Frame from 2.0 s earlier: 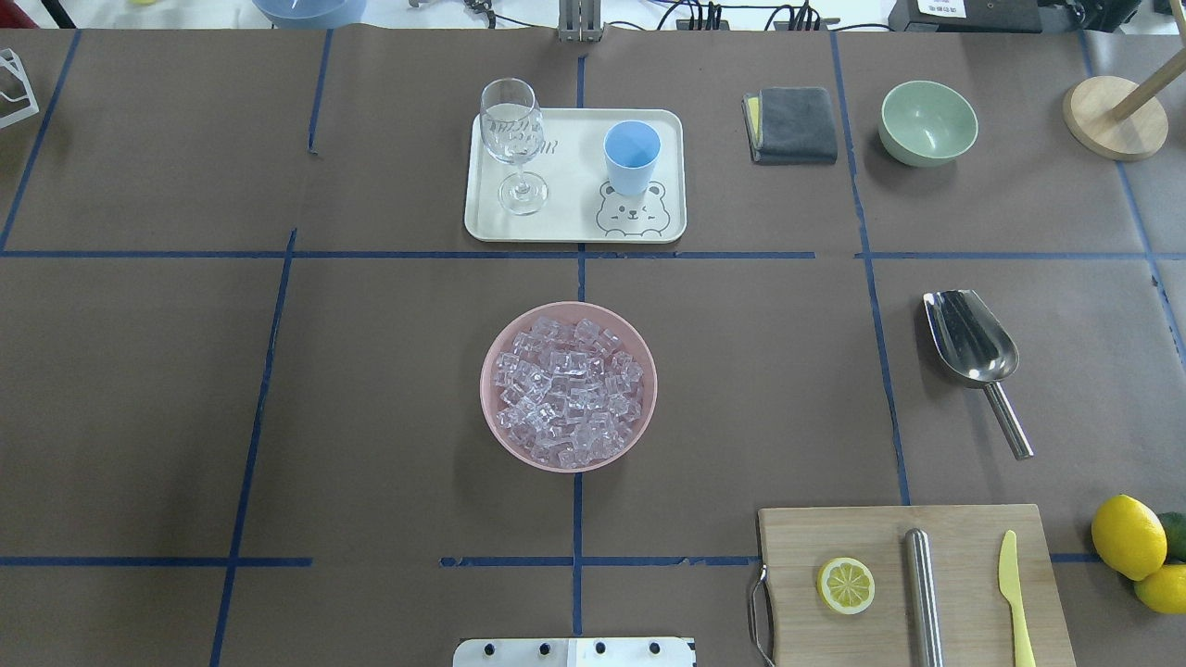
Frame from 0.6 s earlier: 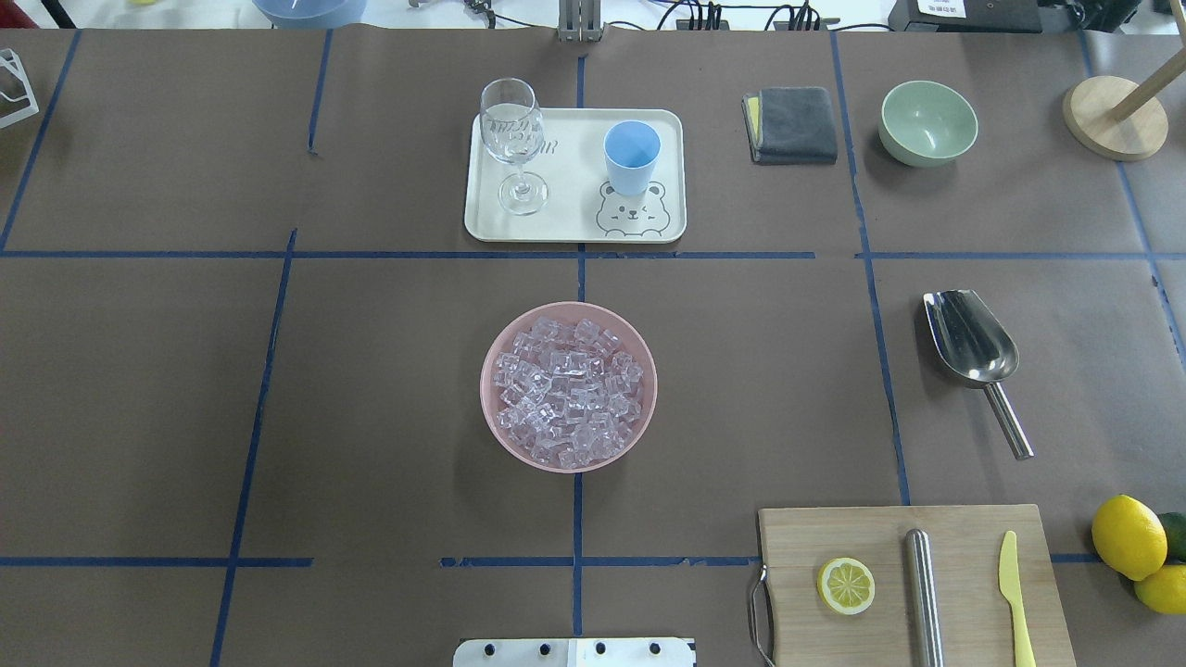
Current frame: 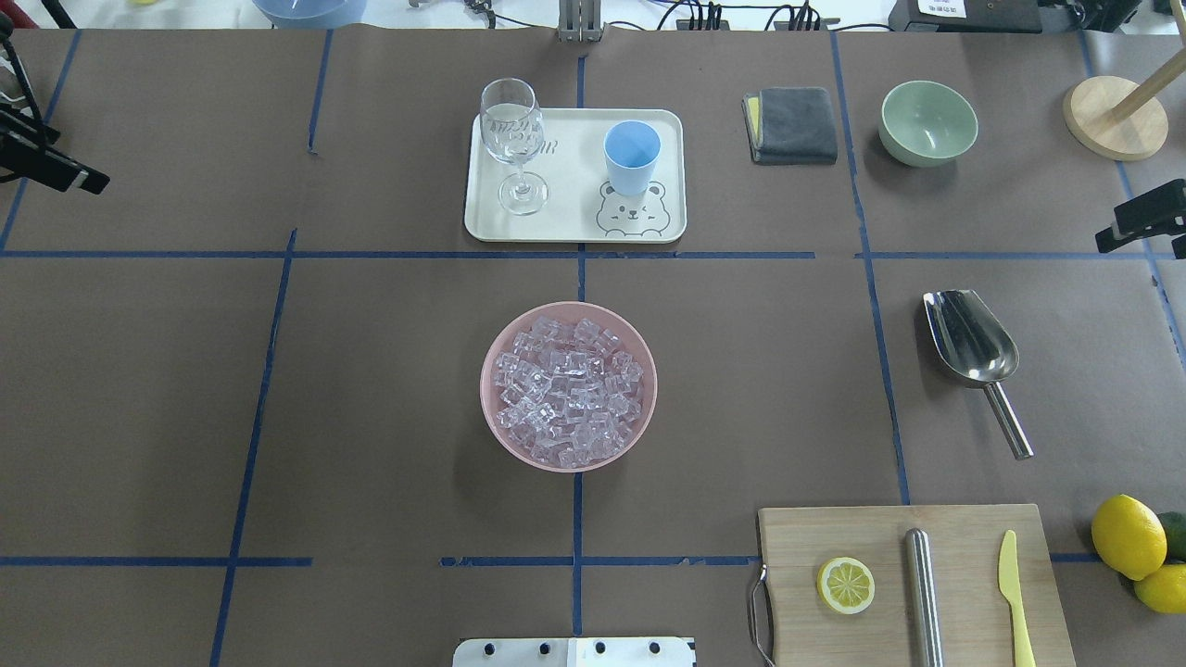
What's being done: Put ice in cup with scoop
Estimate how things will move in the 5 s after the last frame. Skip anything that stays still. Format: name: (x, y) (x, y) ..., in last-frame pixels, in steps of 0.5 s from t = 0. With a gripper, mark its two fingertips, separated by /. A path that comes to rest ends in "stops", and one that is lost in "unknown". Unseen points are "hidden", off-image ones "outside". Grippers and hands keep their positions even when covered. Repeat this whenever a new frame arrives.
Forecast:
metal scoop: (978, 358) (978, 358) (978, 358) (978, 358) (978, 358) (978, 357) (981, 342) (996, 261) (979, 219) (926, 219) (873, 219)
robot's left gripper: (68, 149)/(109, 191) (160, 190)/(190, 237) (182, 202)/(211, 249) (204, 220)/(232, 267) (204, 224)/(233, 269) (205, 225)/(233, 271) (206, 224)/(234, 270) (213, 218)/(240, 264) (218, 213)/(246, 260) (234, 213)/(262, 260) (262, 221)/(288, 269)
robot's right gripper: (1098, 249)/(1169, 254) (1033, 333)/(1108, 335) (997, 414)/(1068, 409) (975, 428)/(1043, 420) (972, 428)/(1023, 422) (984, 427)/(1005, 424) (983, 417)/(998, 415) (995, 340)/(1011, 338) (997, 294)/(1013, 292) (976, 294)/(992, 286) (944, 270)/(956, 256)

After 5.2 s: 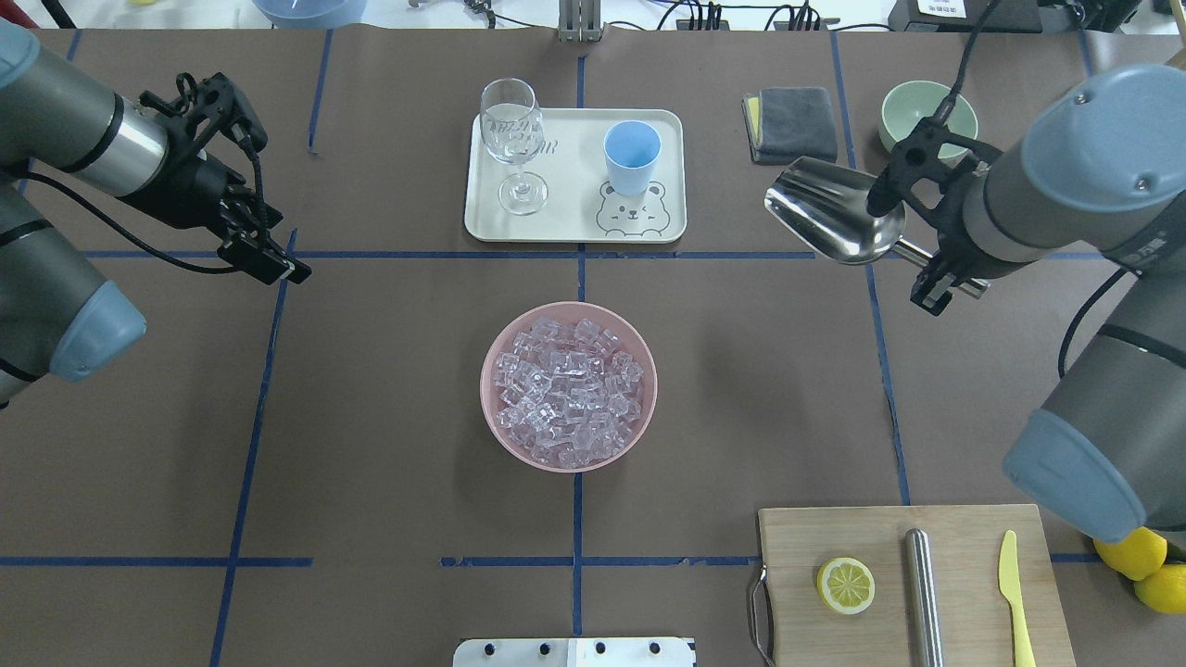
metal scoop: (856, 219) (783, 281) (758, 291) (738, 292) (723, 299) (693, 326) (663, 353) (654, 355) (645, 357) (638, 364) (634, 374)
robot's left gripper: (282, 227)/(305, 277) (352, 261)/(365, 319) (413, 317)/(416, 379) (461, 357)/(459, 424) (474, 358)/(468, 426) (477, 361)/(471, 429) (478, 363)/(471, 430) (482, 362)/(476, 430) stops
robot's right gripper: (922, 282)/(933, 267) (862, 333)/(870, 316) (854, 323)/(860, 304) (836, 315)/(839, 295) (819, 315)/(822, 295) (797, 333)/(798, 313) (792, 351)/(791, 330) (761, 352)/(760, 331) (742, 349)/(741, 329) (729, 369)/(727, 349) (724, 374)/(722, 354)

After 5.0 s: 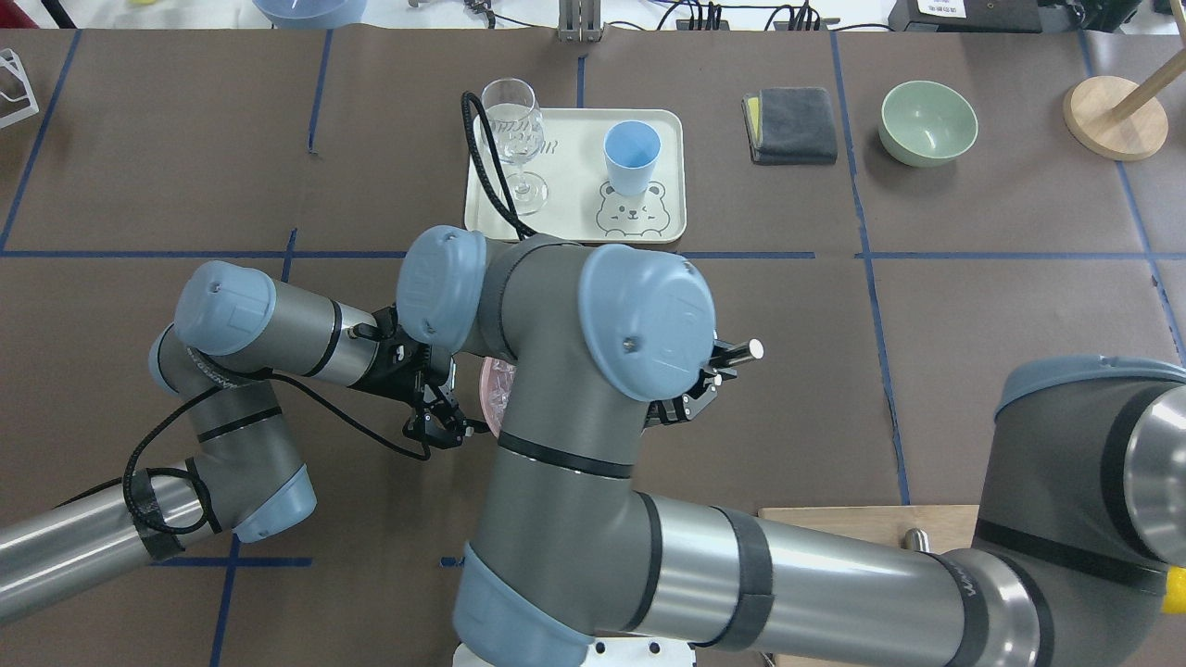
metal scoop: (634, 374) hidden hidden hidden (617, 390) (617, 387) (614, 381) (614, 373) (622, 354) (638, 319) (653, 284)
pink bowl of ice: (569, 387) (574, 387) (582, 377) (586, 371) stops
clear ice cubes: hidden (561, 393) (564, 390) (565, 389) (565, 386) (563, 382) (565, 377) (572, 371) (588, 352) (611, 317) (635, 282)
robot's left gripper: (490, 359)/(484, 427) (490, 359)/(484, 427) (490, 359)/(484, 427) (490, 358)/(484, 426) (489, 358)/(483, 426) (489, 358)/(483, 426) (488, 356)/(482, 424) (489, 354)/(484, 423) (489, 352)/(483, 420) (489, 347)/(484, 416) (480, 337)/(476, 405)
robot's right gripper: (725, 374)/(723, 355) (748, 384)/(745, 365) (739, 385)/(737, 366) (723, 383)/(721, 365) (710, 383)/(708, 366) (702, 387)/(700, 369) (704, 381)/(704, 364) (706, 376)/(706, 359) (708, 371)/(708, 355) (716, 361)/(716, 345) (738, 329)/(738, 312)

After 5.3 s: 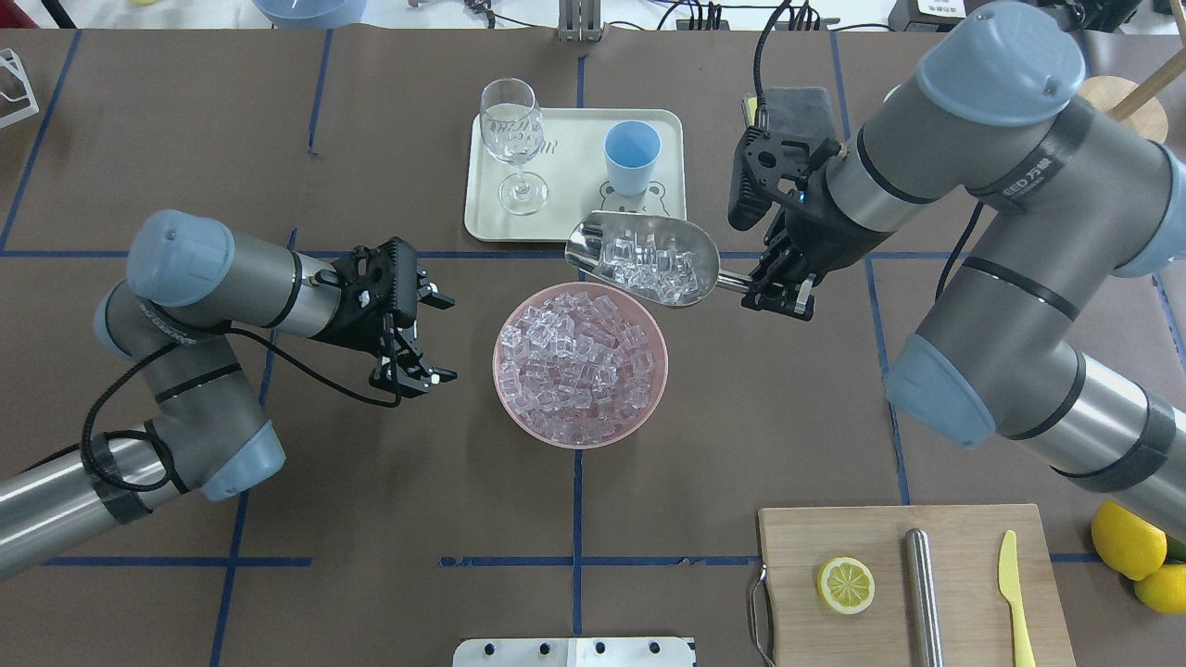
metal scoop: (662, 263) (687, 211) (713, 158) (729, 132) (724, 133) hidden hidden hidden hidden hidden hidden
clear ice cubes: (649, 261) (674, 207) (700, 153) (716, 126) (711, 127) hidden hidden hidden hidden hidden hidden
robot's left gripper: (449, 311)/(450, 377) (354, 238)/(366, 301) (219, 141)/(249, 200) (45, 79)/(98, 133) outside/(18, 114) stops
robot's right gripper: (747, 305)/(748, 289) (773, 257)/(778, 242) (795, 218)/(804, 204) (791, 208)/(803, 196) (777, 209)/(791, 200) (745, 210)/(759, 201) (737, 215)/(752, 206) (725, 209)/(741, 200) (725, 212)/(741, 203) (715, 210)/(731, 201) (707, 207)/(723, 198)

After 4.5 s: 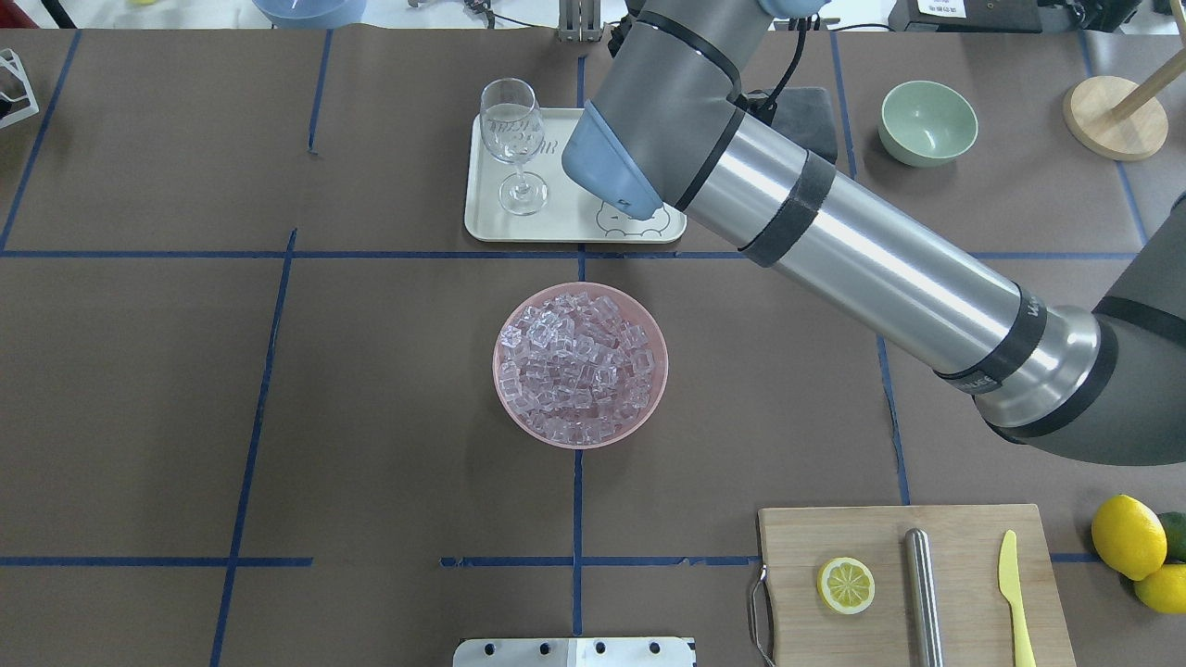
metal scoop: hidden hidden hidden hidden (745, 170) (834, 189) (942, 212) (999, 254) (1035, 299) (1023, 338) (1006, 360)
robot's right gripper: (716, 210)/(732, 201) (707, 207)/(723, 198) (710, 210)/(727, 200) (711, 213)/(727, 203) (763, 236)/(779, 225) (888, 251)/(906, 240) (1021, 309)/(1041, 300) (1046, 355)/(1067, 350) (1056, 381)/(1075, 380) (1019, 414)/(1036, 414) (1005, 435)/(1022, 435)

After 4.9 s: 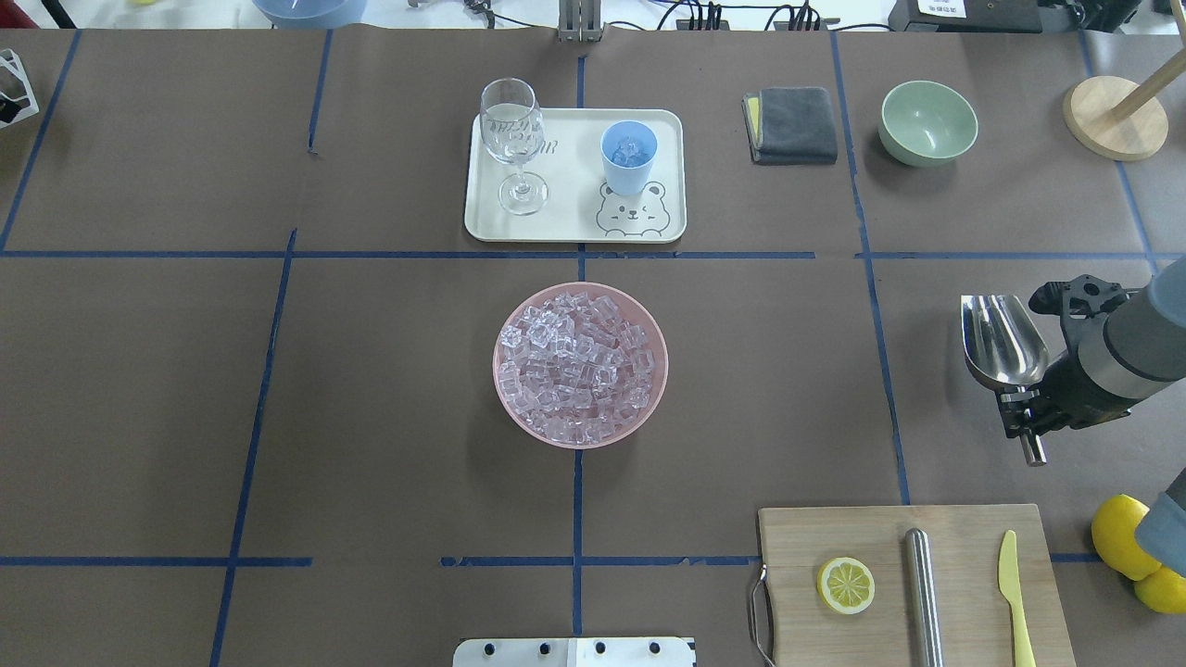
robot's left gripper: outside/(21, 118) outside/(22, 118) outside/(23, 118) outside/(11, 135) outside outside outside outside outside outside outside
robot's right gripper: (1006, 432)/(1023, 432) (1005, 441)/(1021, 441) (980, 431)/(1045, 431) (1010, 363)/(1085, 360) (1133, 332)/outside outside outside outside outside stops

